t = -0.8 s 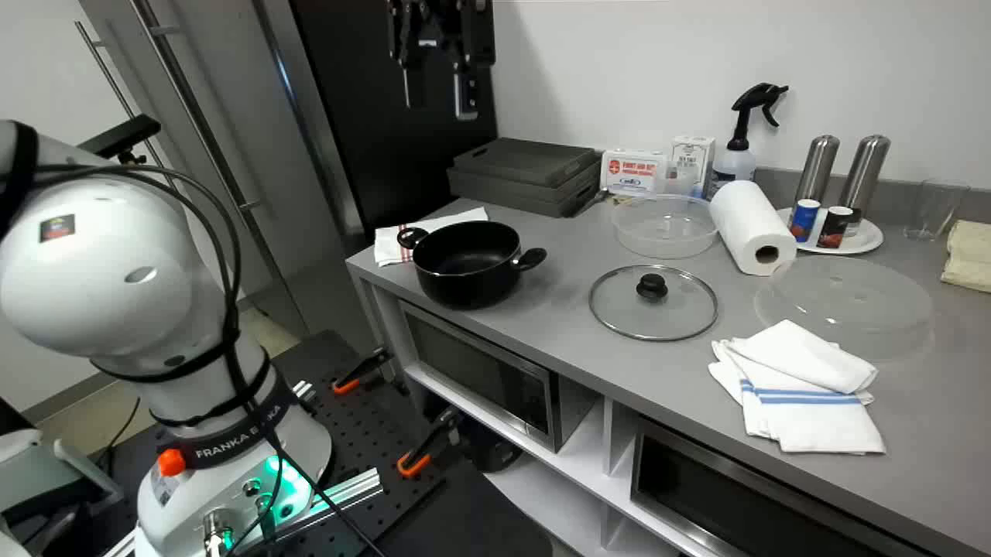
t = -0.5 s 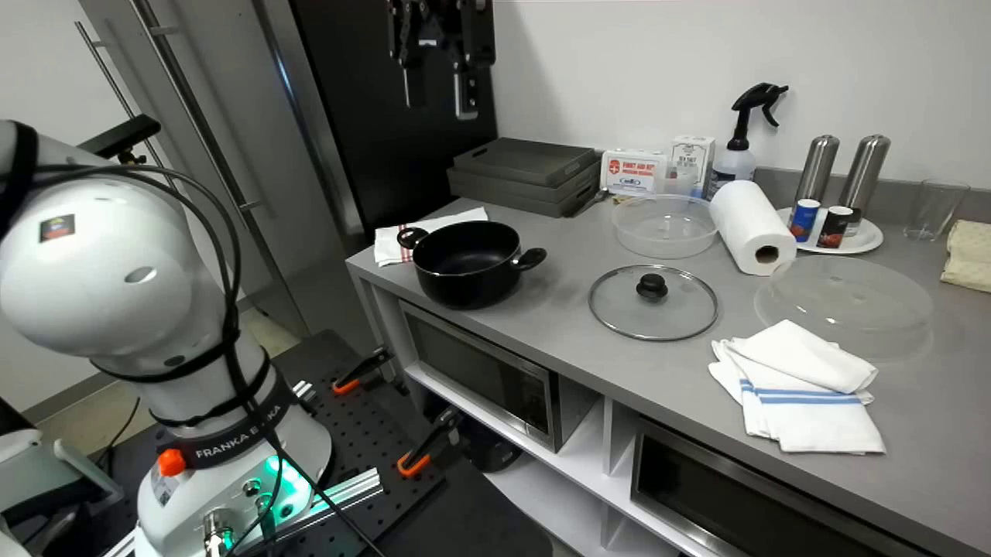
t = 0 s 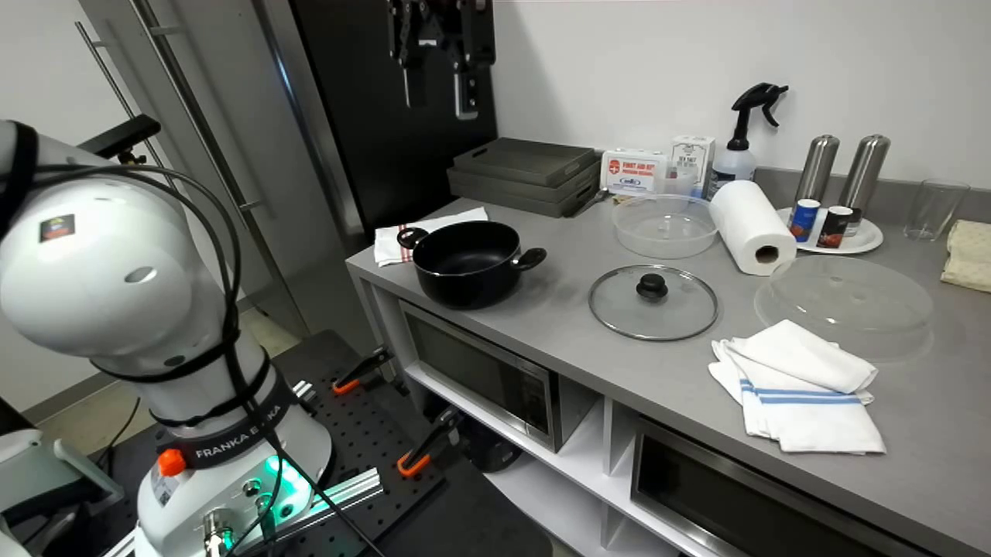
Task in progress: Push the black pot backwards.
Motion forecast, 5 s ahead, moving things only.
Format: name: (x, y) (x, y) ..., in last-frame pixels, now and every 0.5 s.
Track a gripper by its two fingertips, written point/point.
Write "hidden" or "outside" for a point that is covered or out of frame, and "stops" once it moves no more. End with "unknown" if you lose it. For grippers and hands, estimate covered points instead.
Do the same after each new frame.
gripper: (472, 118)/(426, 110) (480, 133)/(433, 123) (484, 196)/(439, 183) (470, 249)/(426, 237) (464, 263)/(421, 252) (461, 280)/(420, 267) (448, 303)/(408, 285) (439, 301)/(399, 286) (434, 299)/(396, 286) (436, 299)/(399, 286) (440, 294)/(403, 282)

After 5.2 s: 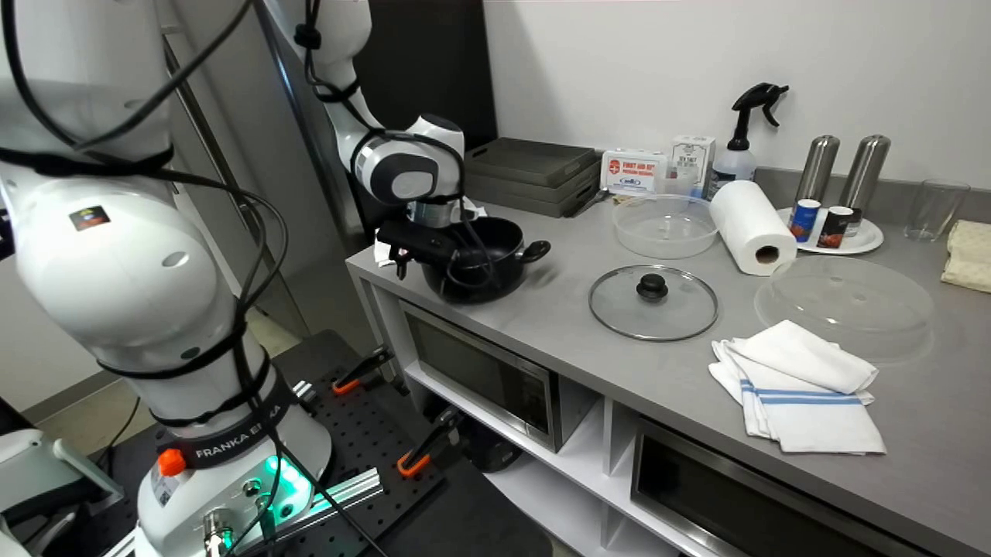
black pot: (472, 258) (476, 253) (480, 246) (482, 241) (487, 235) (493, 229) (499, 223) (506, 219) (510, 215) stops
gripper: (442, 291)/(404, 279) (446, 282)/(409, 270) (450, 271)/(415, 260) (444, 264)/(410, 252) (446, 253)/(414, 242) (456, 242)/(424, 230) (463, 235)/(433, 223) (471, 228)/(442, 215) (475, 225)/(447, 212) stops

